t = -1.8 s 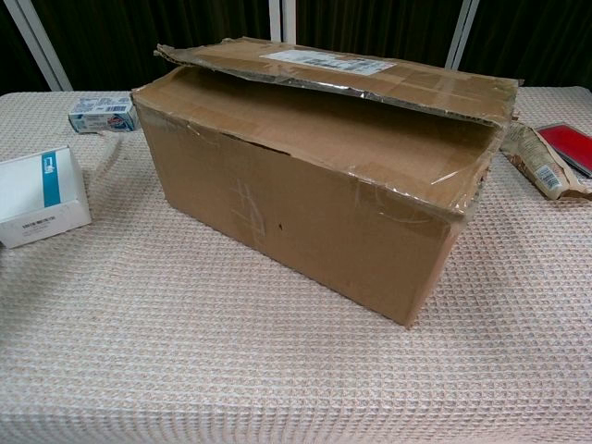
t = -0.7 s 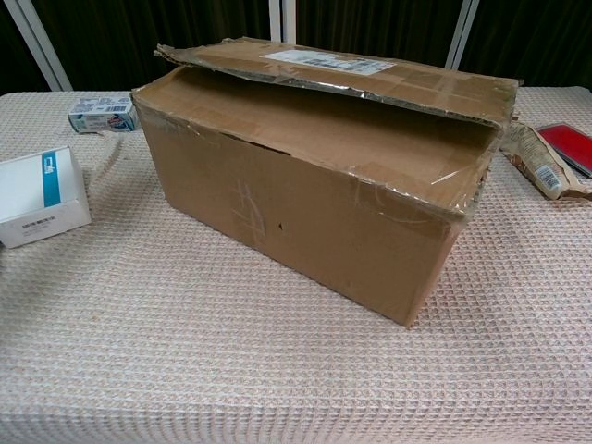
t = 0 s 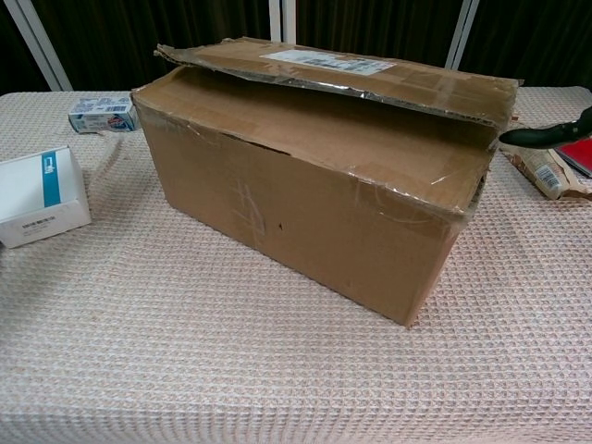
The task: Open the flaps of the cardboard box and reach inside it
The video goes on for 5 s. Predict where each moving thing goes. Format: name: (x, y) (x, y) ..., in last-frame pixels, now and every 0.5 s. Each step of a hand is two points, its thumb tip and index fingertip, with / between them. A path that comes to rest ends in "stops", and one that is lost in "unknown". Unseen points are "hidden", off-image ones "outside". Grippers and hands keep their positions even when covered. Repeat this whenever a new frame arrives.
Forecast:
brown cardboard box: (319, 166) (323, 156) (324, 154) (321, 162) (320, 164) (320, 164) (317, 168) (317, 158) (317, 144) (309, 175) (306, 194)
right robot hand: (500, 138)/(550, 63) (488, 58)/(521, 24) (480, 10)/(504, 0) outside outside outside outside outside outside outside outside

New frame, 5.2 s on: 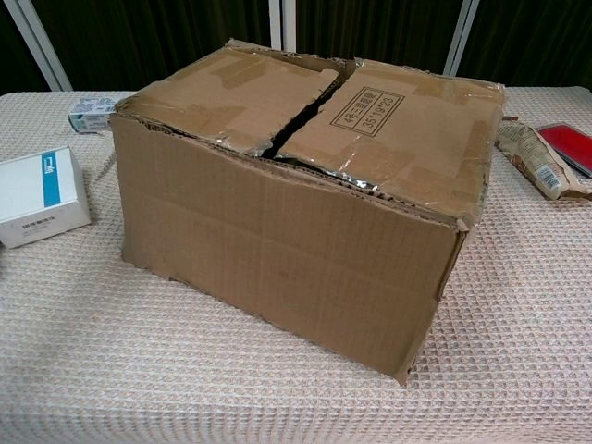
brown cardboard box: (308, 191) (308, 191) (308, 191) (309, 190) (315, 187) (318, 183) (325, 182) (332, 187) (328, 191) (323, 191) (323, 191)
right robot hand: outside (425, 13)/(379, 19) (331, 62)/(295, 72) (328, 77)/(301, 98) (347, 50)/(325, 73) outside outside outside outside outside outside

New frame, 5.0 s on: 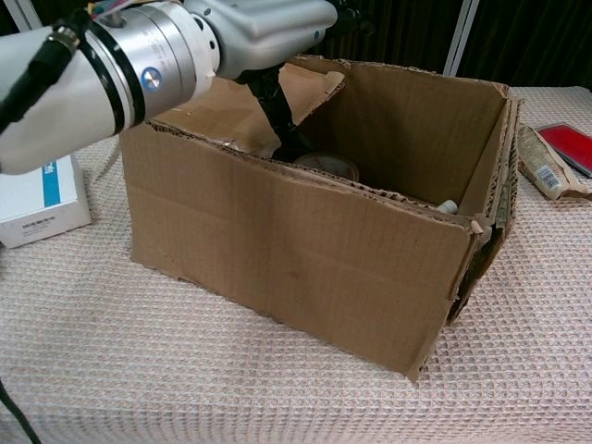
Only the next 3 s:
brown cardboard box: (323, 191) (312, 191) (302, 184) (298, 179) (301, 185) stops
left robot hand: (309, 150)/(370, 30) (289, 154)/(370, 53) (265, 86)/(346, 4) outside outside outside outside

